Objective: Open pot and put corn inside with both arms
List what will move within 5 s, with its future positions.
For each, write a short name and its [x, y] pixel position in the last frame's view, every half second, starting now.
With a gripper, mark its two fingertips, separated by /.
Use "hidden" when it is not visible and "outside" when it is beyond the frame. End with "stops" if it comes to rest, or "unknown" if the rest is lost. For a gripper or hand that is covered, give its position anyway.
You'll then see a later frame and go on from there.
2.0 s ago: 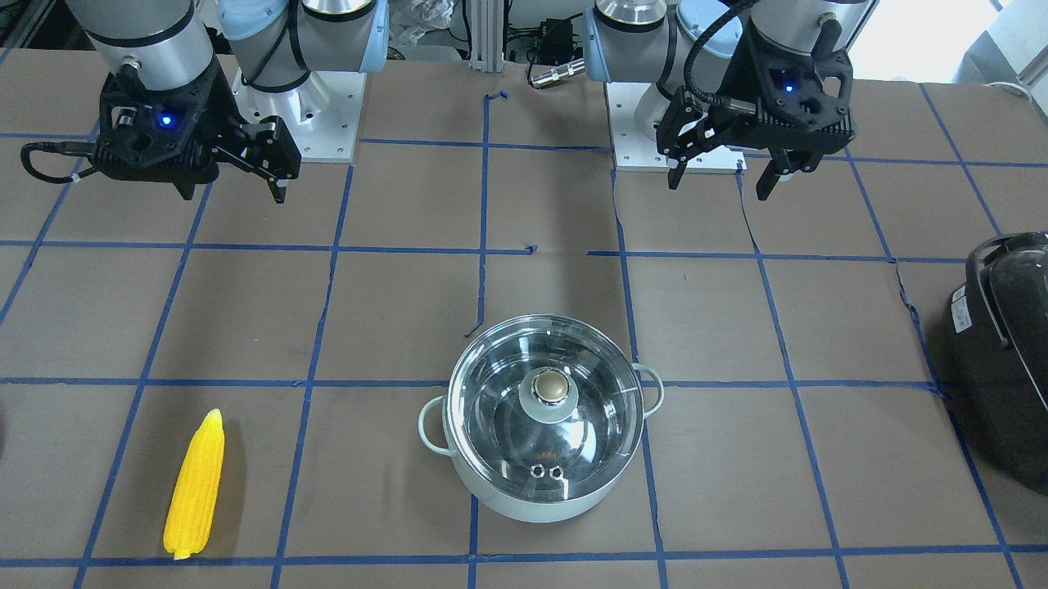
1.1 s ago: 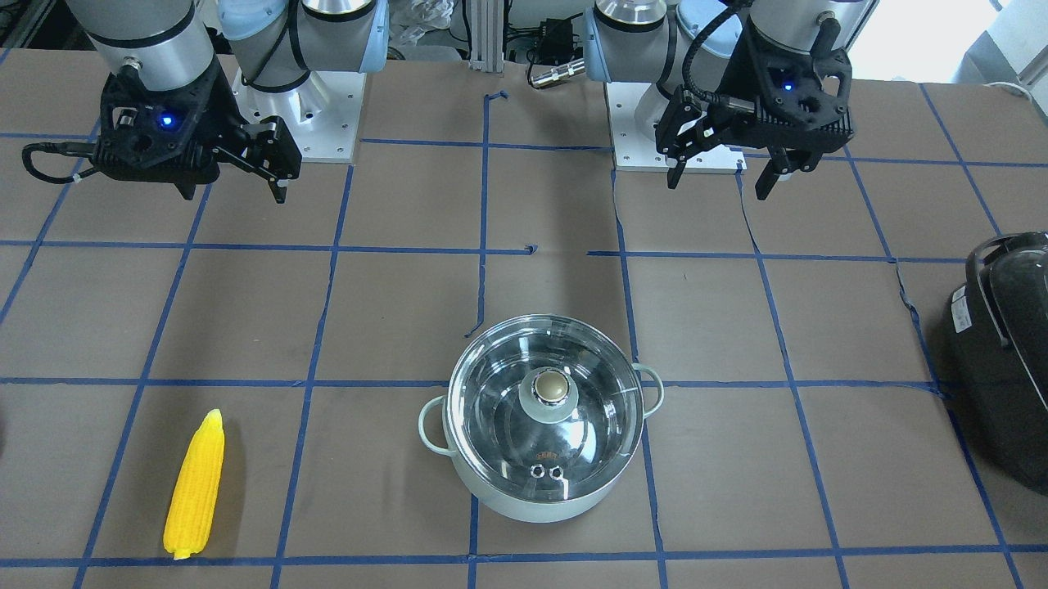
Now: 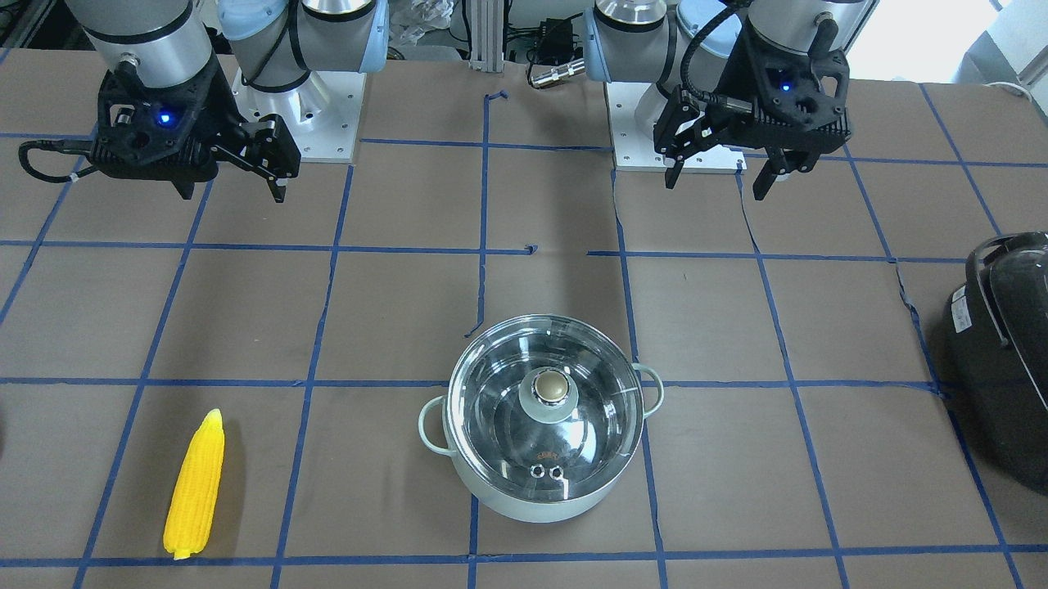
glass pot lid: [545, 404] [545, 404] [545, 404] [545, 404] [545, 404] [545, 404] [545, 404] [545, 404] [543, 403] [565, 400] [635, 395]
robot's left gripper: [752, 196]/[672, 184] [751, 195]/[670, 184] [749, 205]/[668, 194] [690, 247]/[606, 234] [637, 338]/[554, 331] [608, 378]/[533, 378] [585, 377]/[512, 378] [574, 386]/[509, 386] [568, 393]/[512, 392] [561, 387]/[522, 386] [618, 367]/[577, 366]
robot's right gripper: [277, 196]/[192, 193] [277, 196]/[192, 193] [278, 196]/[193, 193] [274, 208]/[189, 204] [241, 264]/[159, 256] [231, 365]/[154, 357] [253, 432]/[182, 428] [234, 453]/[165, 454] [235, 474]/[169, 474] [218, 479]/[187, 479] [188, 483]/[163, 483]

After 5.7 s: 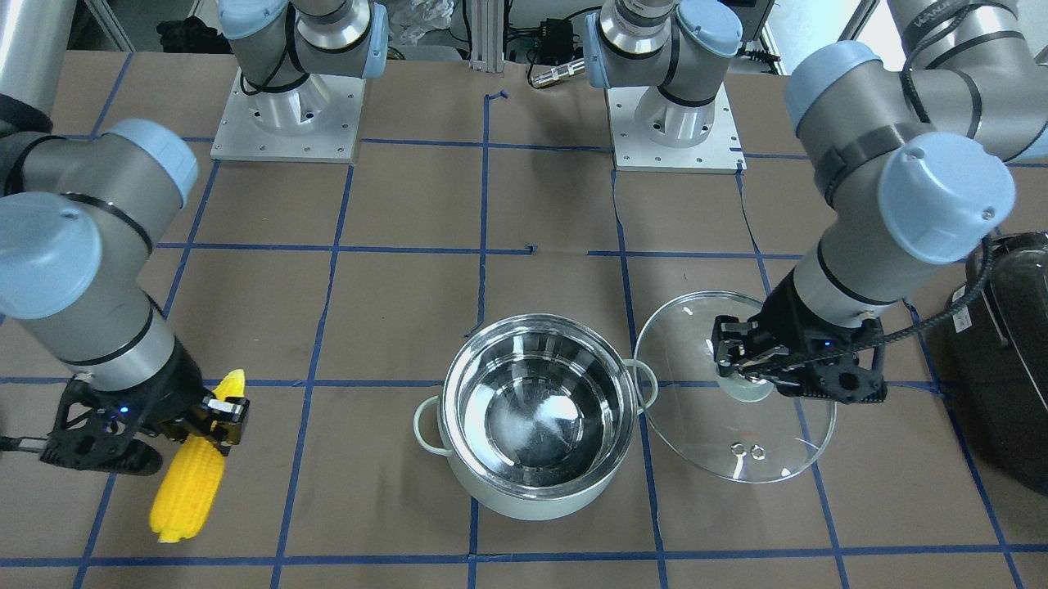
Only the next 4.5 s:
yellow corn cob: [196, 460] [381, 426] [478, 420] [519, 432] [534, 427] stops
glass pot lid: [735, 386] [790, 392] [810, 393] [805, 392] stops
robot's left gripper: [792, 381]/[755, 379] [830, 387]/[799, 387] [830, 383]/[800, 382] [826, 383]/[797, 381] [822, 383]/[793, 382] [824, 382]/[792, 381] [860, 359]/[801, 357] [823, 302]/[752, 304] [728, 219]/[648, 215] [716, 187]/[635, 179]
robot's right gripper: [300, 429]/[273, 426] [453, 389]/[426, 385] [522, 391]/[497, 390] [540, 415]/[516, 417] [543, 406]/[520, 408] [541, 387]/[515, 390] [558, 371]/[488, 377] [452, 344]/[369, 339] [293, 283]/[205, 267] [228, 253]/[140, 237]

